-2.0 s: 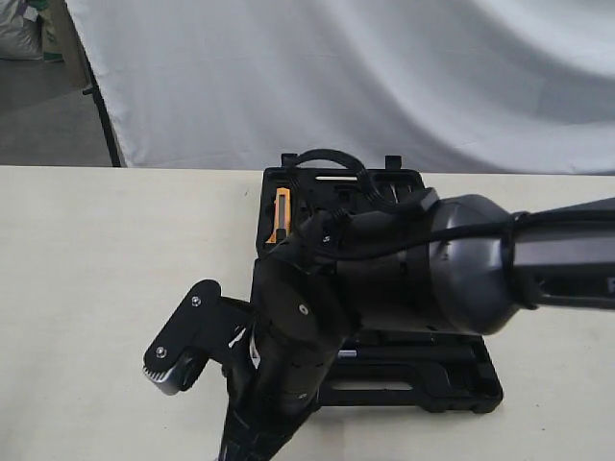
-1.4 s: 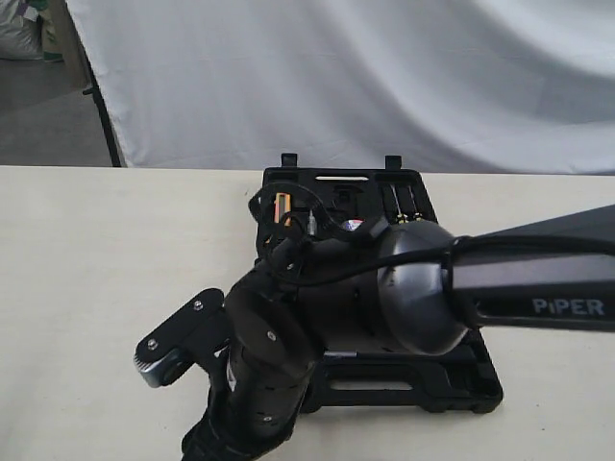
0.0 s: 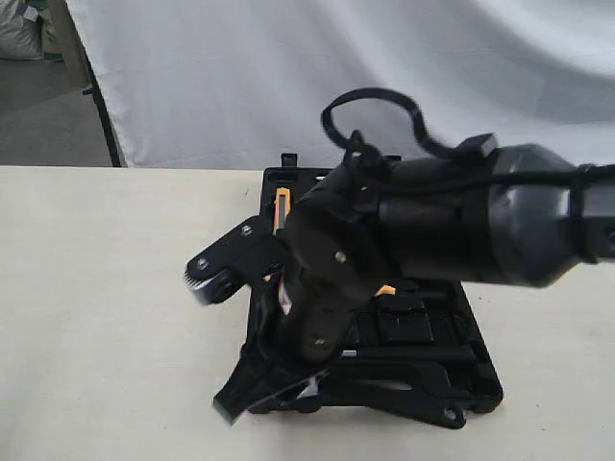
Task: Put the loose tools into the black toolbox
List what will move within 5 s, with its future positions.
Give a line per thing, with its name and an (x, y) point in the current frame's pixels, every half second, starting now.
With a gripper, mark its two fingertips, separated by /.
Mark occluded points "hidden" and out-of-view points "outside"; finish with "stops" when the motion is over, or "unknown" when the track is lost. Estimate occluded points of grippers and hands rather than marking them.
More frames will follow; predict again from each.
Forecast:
adjustable wrench with black handle: (367, 398) (393, 345) (390, 317) (381, 319) (381, 318) (381, 318) (375, 316) stops
robot's right gripper: (268, 385)/(301, 350) (317, 302)/(342, 276) (322, 315)/(343, 289) (313, 318)/(333, 292) (318, 321)/(337, 295) (318, 322)/(337, 296) (306, 288)/(341, 245) (362, 290)/(362, 290) (367, 313)/(367, 313) (369, 323)/(369, 323) (370, 256)/(370, 256)

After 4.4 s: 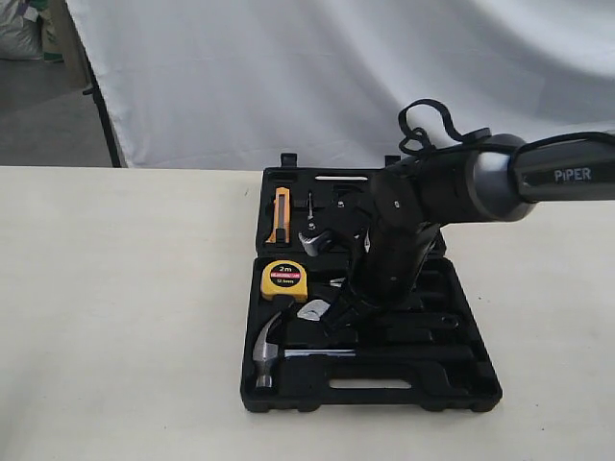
robot's right gripper: (369, 324)/(369, 324) (370, 262)/(370, 262) (372, 227)/(372, 227) (392, 186)/(392, 186) (401, 140)/(401, 140) (430, 239)/(430, 239) (491, 395)/(491, 395) (598, 384)/(598, 384) outside stops

